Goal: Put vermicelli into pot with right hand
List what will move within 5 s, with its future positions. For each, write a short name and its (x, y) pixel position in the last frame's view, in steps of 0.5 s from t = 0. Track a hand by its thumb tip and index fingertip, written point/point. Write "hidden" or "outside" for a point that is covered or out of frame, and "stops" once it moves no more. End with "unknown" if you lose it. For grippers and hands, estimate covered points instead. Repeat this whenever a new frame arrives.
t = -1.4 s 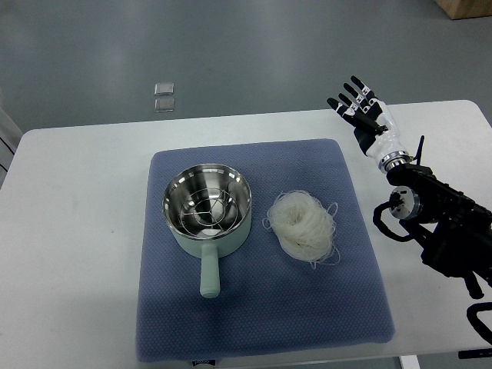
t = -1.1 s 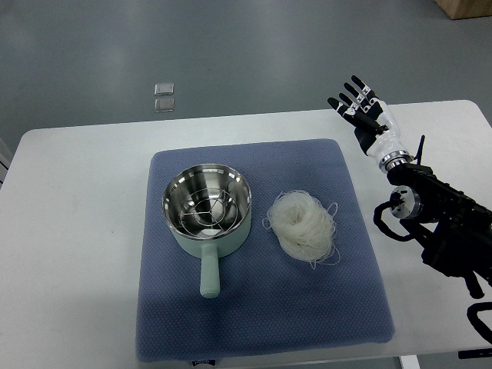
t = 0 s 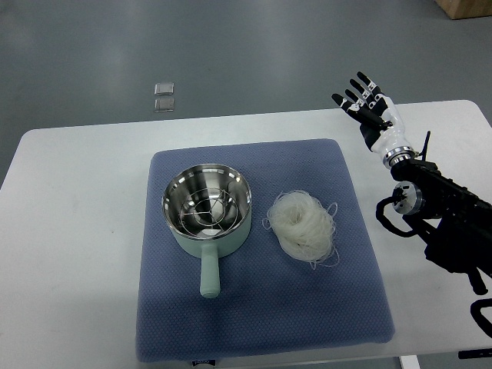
white vermicelli bundle: (302, 226) (302, 226) (302, 226) (302, 226) (302, 226) (304, 228) (307, 231) (305, 212) (297, 159) (260, 130) (230, 153)
white and black robot hand: (333, 96)/(358, 73) (326, 109)/(334, 60) (336, 146)/(308, 93) (339, 196)/(286, 159) (336, 231)/(279, 203) (337, 237)/(288, 212) (332, 233)/(297, 216) (324, 208)/(297, 195) (312, 151)/(286, 135) (272, 118)/(246, 100) (244, 141)/(215, 125)

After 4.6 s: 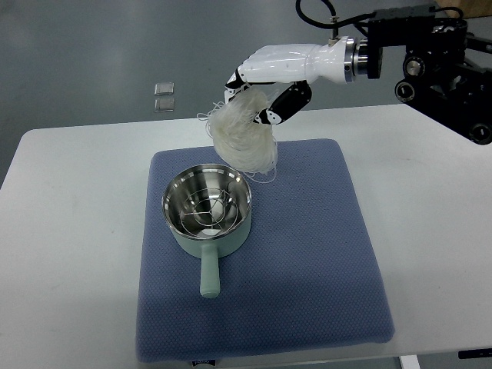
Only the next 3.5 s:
white vermicelli bundle: (243, 132) (227, 159) (212, 185) (202, 202) (202, 205) stops
white and black robot hand: (255, 119)/(228, 101) (241, 146)/(211, 130) (227, 174)/(195, 159) (220, 174)/(185, 149) (225, 134)/(187, 81) (271, 82)/(265, 21) (322, 79)/(340, 36) (338, 105)/(360, 71)

